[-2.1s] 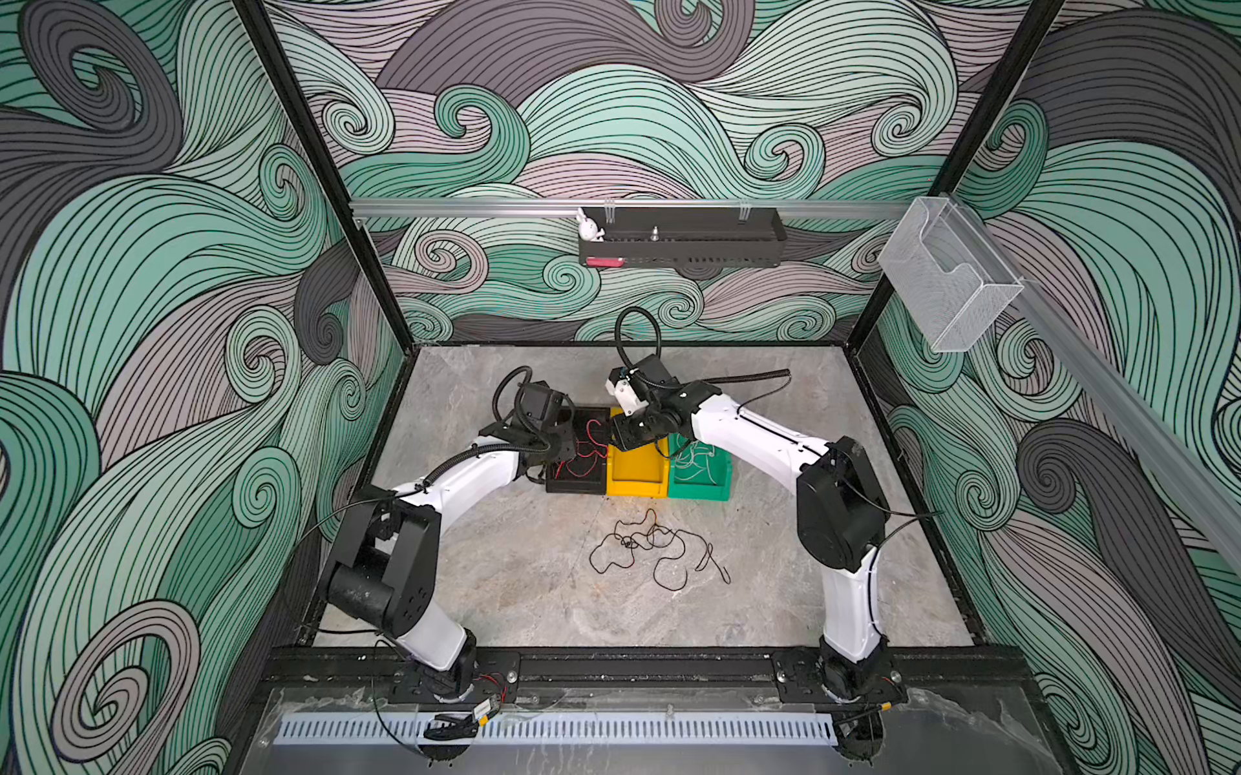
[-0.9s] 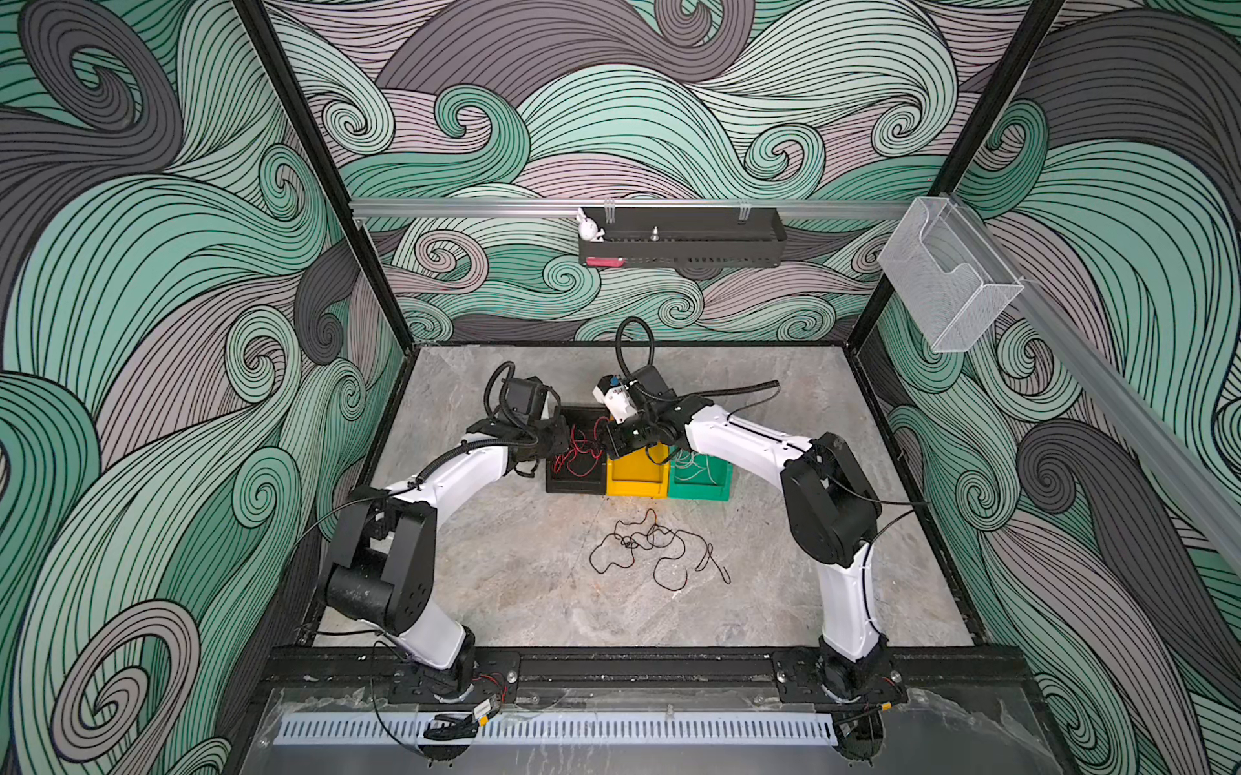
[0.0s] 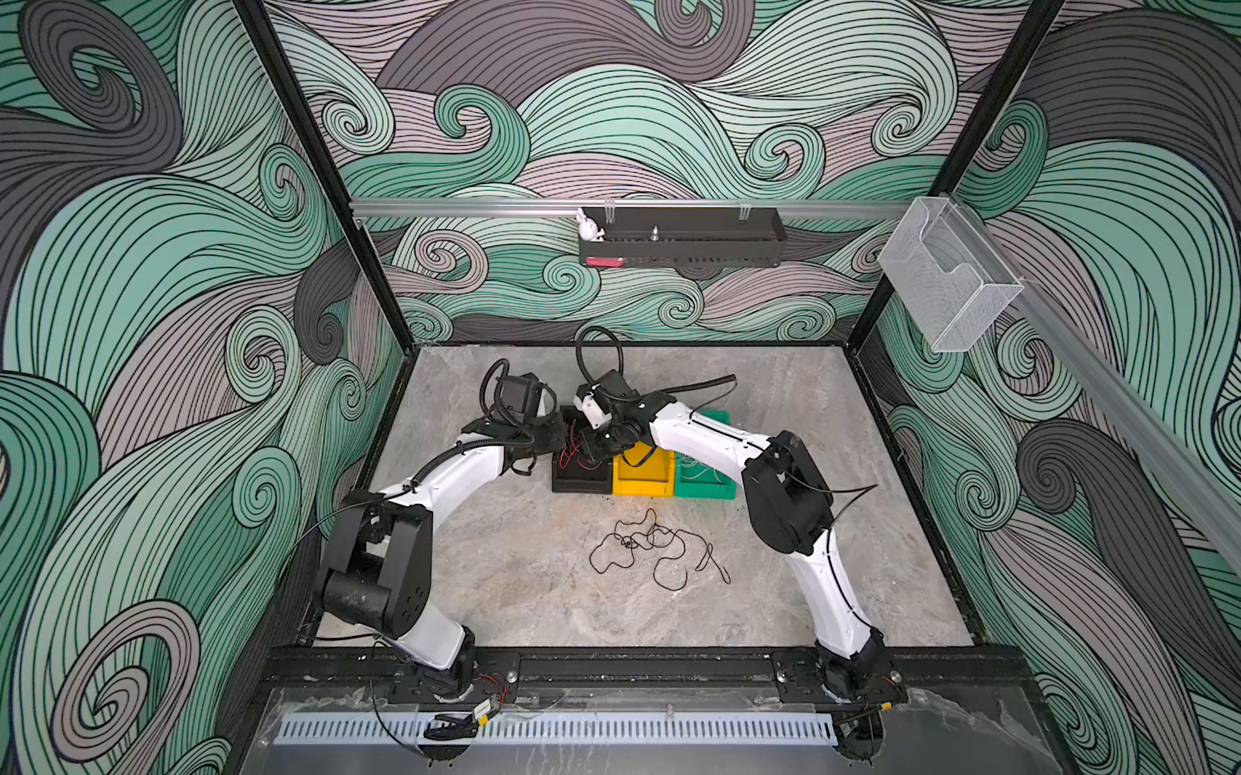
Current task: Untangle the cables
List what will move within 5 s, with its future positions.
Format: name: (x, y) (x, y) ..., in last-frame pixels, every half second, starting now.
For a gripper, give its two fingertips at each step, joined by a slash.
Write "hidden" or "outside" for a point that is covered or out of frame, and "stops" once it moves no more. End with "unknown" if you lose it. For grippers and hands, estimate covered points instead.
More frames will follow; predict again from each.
robot's left gripper: (557, 435)/(564, 433) (556, 431)/(564, 429) (571, 434)/(575, 433) (590, 445)/(590, 445) (599, 454)/(599, 454) (595, 449)/(599, 448) (584, 436)/(594, 435) (570, 409)/(585, 407) (583, 491)/(599, 492) (611, 529)/(627, 532) (614, 547)/(633, 552)
robot's right gripper: (583, 452)/(590, 449) (596, 442)/(615, 436) (621, 443)/(637, 440) (649, 444)/(665, 441) (668, 444)/(684, 443) (670, 436)/(686, 435) (672, 441)/(688, 440) (679, 452)/(698, 451) (700, 495)/(725, 496) (705, 555)/(729, 555) (711, 547)/(711, 547)

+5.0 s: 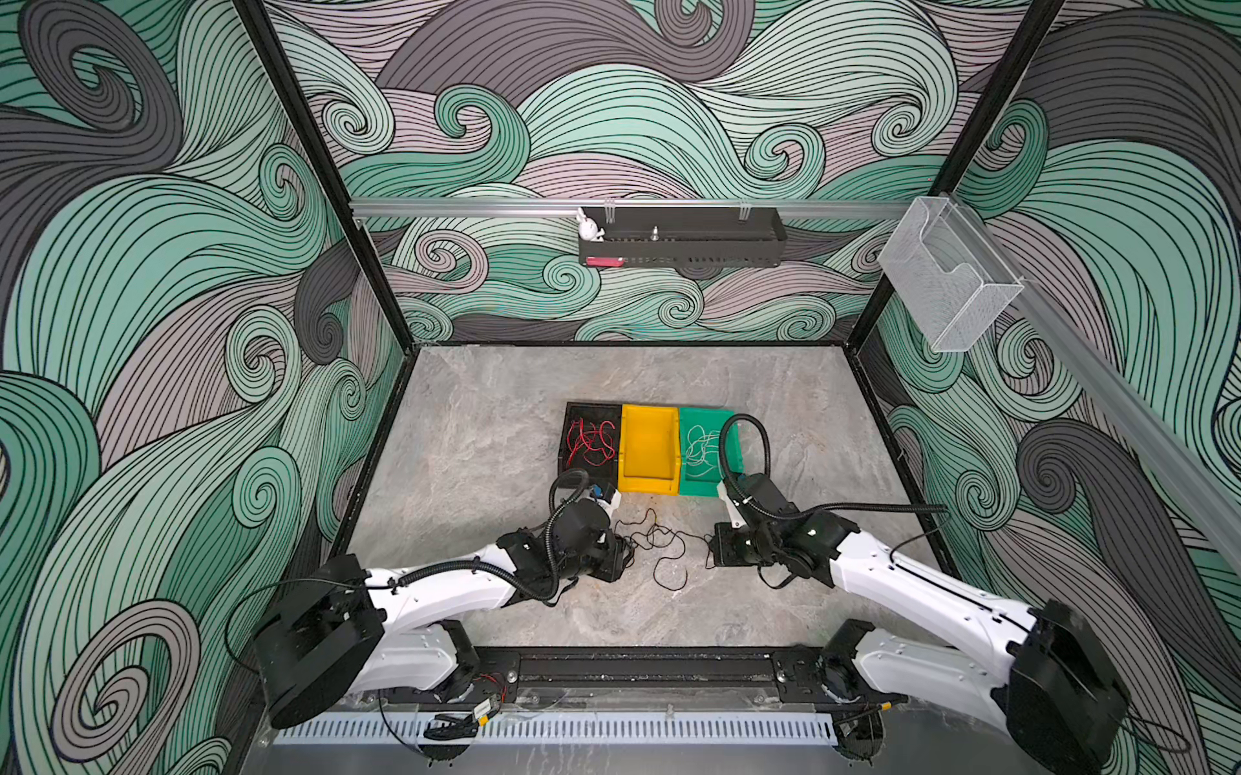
black cable: (681, 554) (679, 550) (712, 538) (737, 530) (704, 514) (671, 452) (655, 426) (652, 438) (650, 452) stops
robot's left gripper: (614, 547)/(633, 552) (606, 555)/(625, 560) (607, 549)/(614, 550) (576, 549)/(584, 550) (573, 527)/(592, 530) (560, 530)/(590, 533) (549, 541)/(579, 542) (550, 540)/(579, 540) (553, 541)/(582, 540) (551, 544)/(581, 543) (560, 551)/(588, 550)
robot's right gripper: (711, 547)/(711, 547) (720, 523)/(721, 523) (755, 494)/(755, 494) (763, 483)/(764, 483) (730, 465)/(731, 465) (695, 385)/(695, 385) (667, 366)/(668, 366) (666, 387)/(666, 387) (645, 429)/(645, 429) (644, 435)/(658, 436) (663, 431)/(679, 431)

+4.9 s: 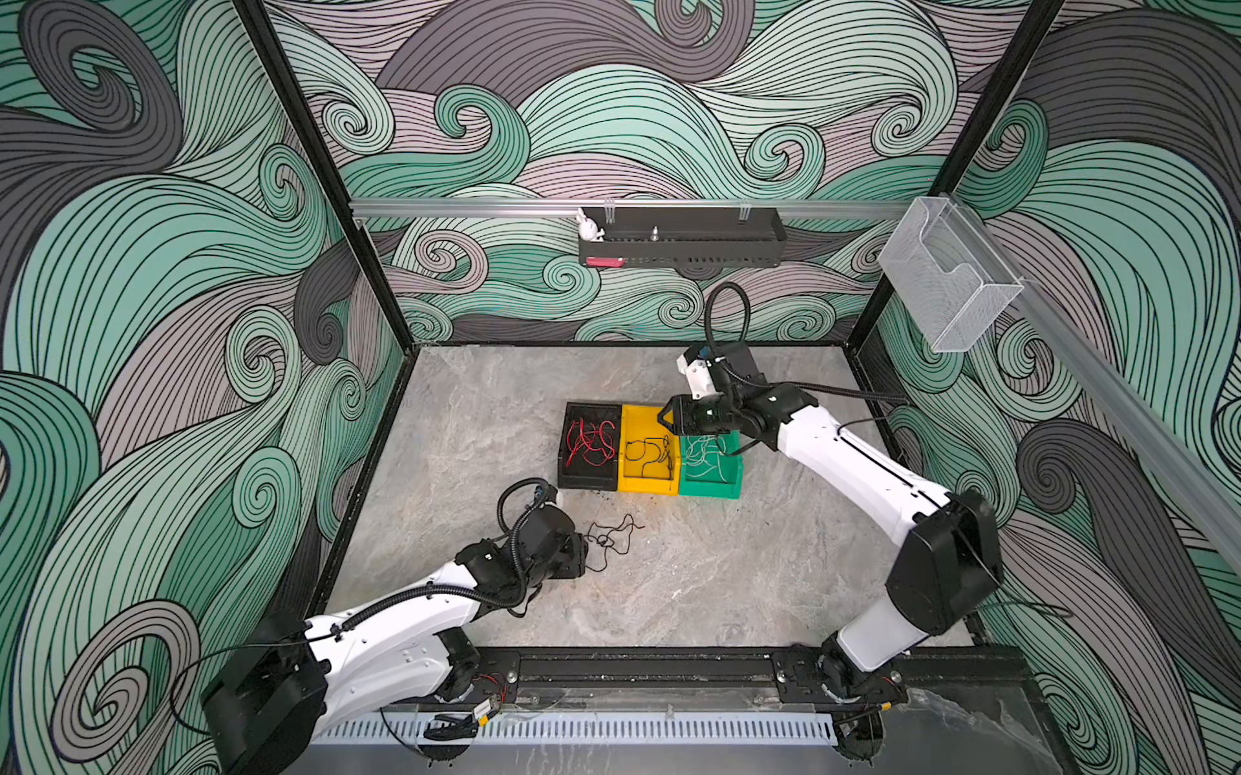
black cable: (609, 541) (609, 541) (609, 540) (609, 539) (613, 533) (613, 526) (613, 517) (620, 498) (643, 449) (652, 409) (648, 429)
robot's left gripper: (557, 548)/(586, 547) (566, 564)/(591, 563) (569, 564)/(577, 563) (571, 564)/(571, 564) (572, 554)/(573, 554) (584, 533)/(584, 533) (602, 515)/(603, 514) (607, 492)/(607, 492) (636, 424)/(636, 424) (653, 367)/(654, 367) (648, 399)/(648, 399)
robot's right gripper: (659, 419)/(675, 419) (644, 513)/(663, 511) (617, 543)/(634, 541) (628, 536)/(630, 535) (641, 526)/(642, 526) (640, 487)/(643, 486) (639, 494)/(644, 492) (638, 520)/(655, 510) (675, 483)/(695, 474) (719, 503)/(743, 497) (725, 512)/(751, 506)

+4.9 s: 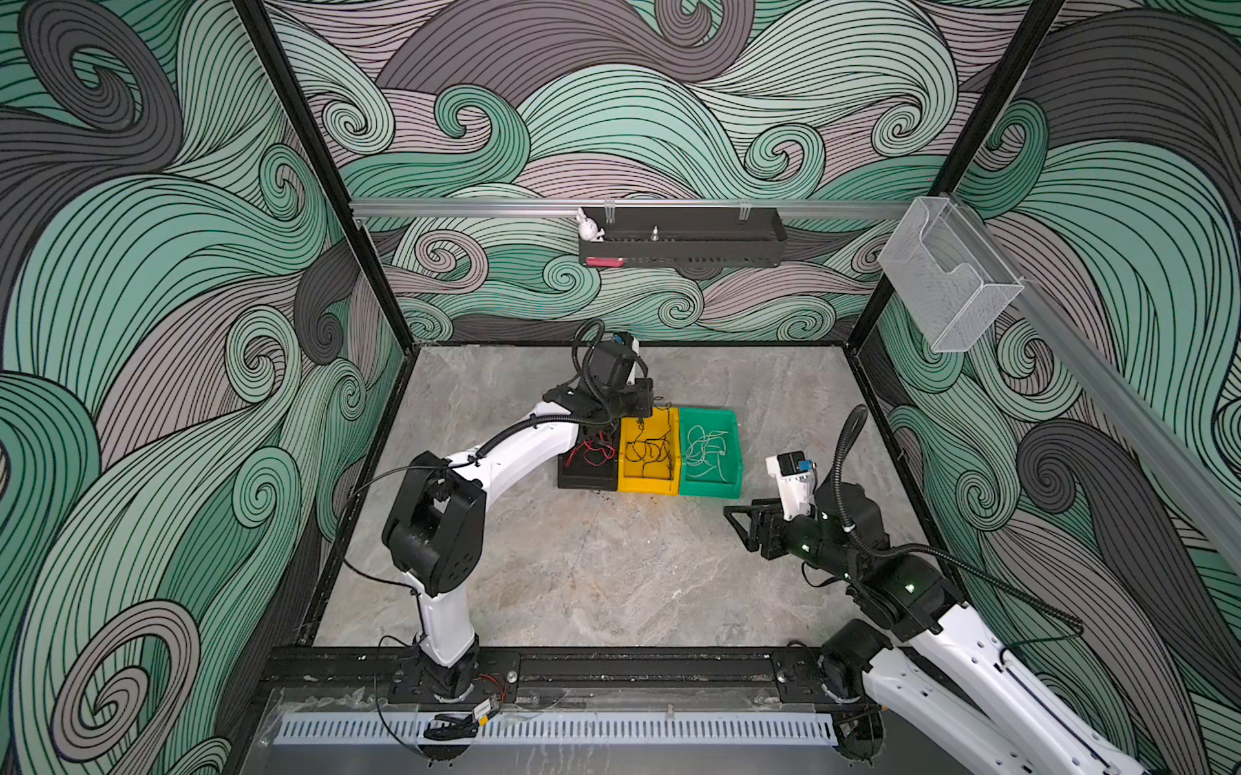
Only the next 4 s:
robot's left gripper: (647, 393)/(648, 393) (646, 419)/(646, 419) (621, 436)/(622, 436) (648, 435)/(661, 439) (627, 420)/(651, 426) (505, 467)/(536, 460) (442, 461)/(483, 448) (445, 468)/(483, 460) (442, 453)/(488, 444)
robot's right gripper: (725, 510)/(750, 504) (725, 515)/(751, 510) (722, 516)/(748, 512) (724, 514)/(750, 510) (731, 503)/(763, 502) (751, 456)/(799, 466) (798, 447)/(849, 463) (801, 457)/(851, 471) (782, 438)/(829, 444)

